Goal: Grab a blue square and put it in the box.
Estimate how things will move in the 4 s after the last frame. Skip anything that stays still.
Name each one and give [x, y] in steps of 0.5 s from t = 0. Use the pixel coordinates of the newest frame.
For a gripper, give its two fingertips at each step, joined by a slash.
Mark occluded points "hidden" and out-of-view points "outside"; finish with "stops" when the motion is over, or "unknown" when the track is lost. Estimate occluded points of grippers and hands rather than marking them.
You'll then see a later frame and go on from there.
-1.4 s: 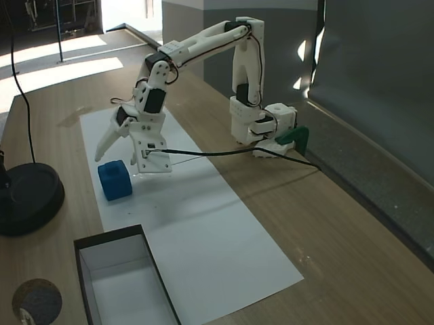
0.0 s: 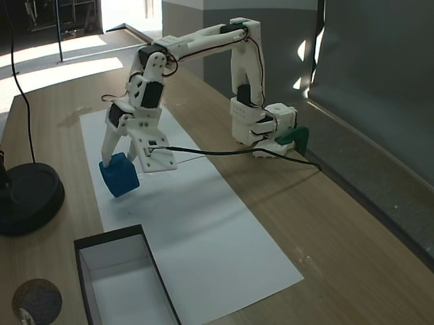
blue block: [119, 175] [128, 159] [112, 197] [117, 240] [111, 269] stops
gripper: [124, 169]/[108, 169] [133, 151]/[117, 144] [117, 187]/[98, 180] [123, 229]/[104, 228] [129, 223]/[107, 222] [135, 34]/[135, 34] [200, 10]/[200, 10] [206, 35]/[206, 35] [165, 101]/[165, 101]

